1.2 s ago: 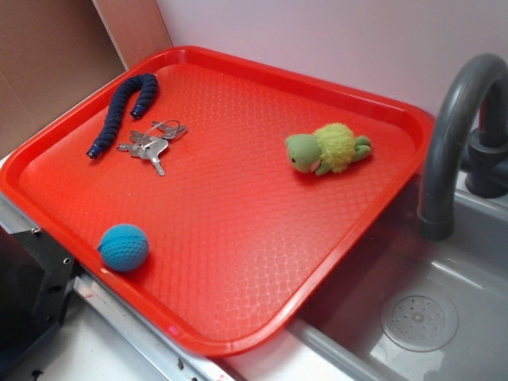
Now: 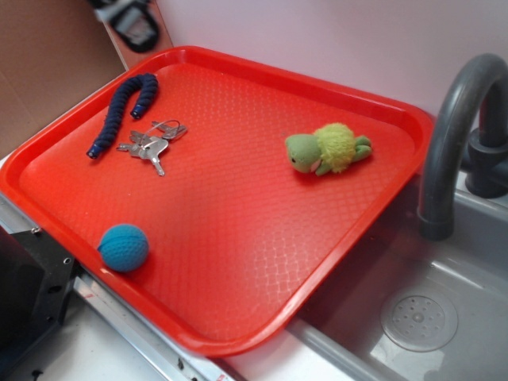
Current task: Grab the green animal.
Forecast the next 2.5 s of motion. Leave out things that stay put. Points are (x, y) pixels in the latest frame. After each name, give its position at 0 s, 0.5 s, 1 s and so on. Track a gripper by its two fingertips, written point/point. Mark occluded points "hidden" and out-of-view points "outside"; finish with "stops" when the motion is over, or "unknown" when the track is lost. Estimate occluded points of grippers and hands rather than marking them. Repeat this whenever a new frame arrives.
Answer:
green plush turtle: (328, 149) (328, 149) (328, 149) (329, 148) (323, 139) (307, 123)
robot's right gripper: (144, 13)/(160, 43) (234, 44)/(251, 76) (283, 94)/(296, 126) (310, 136)/(320, 170) (320, 150)/(327, 183) (310, 142)/(318, 169)

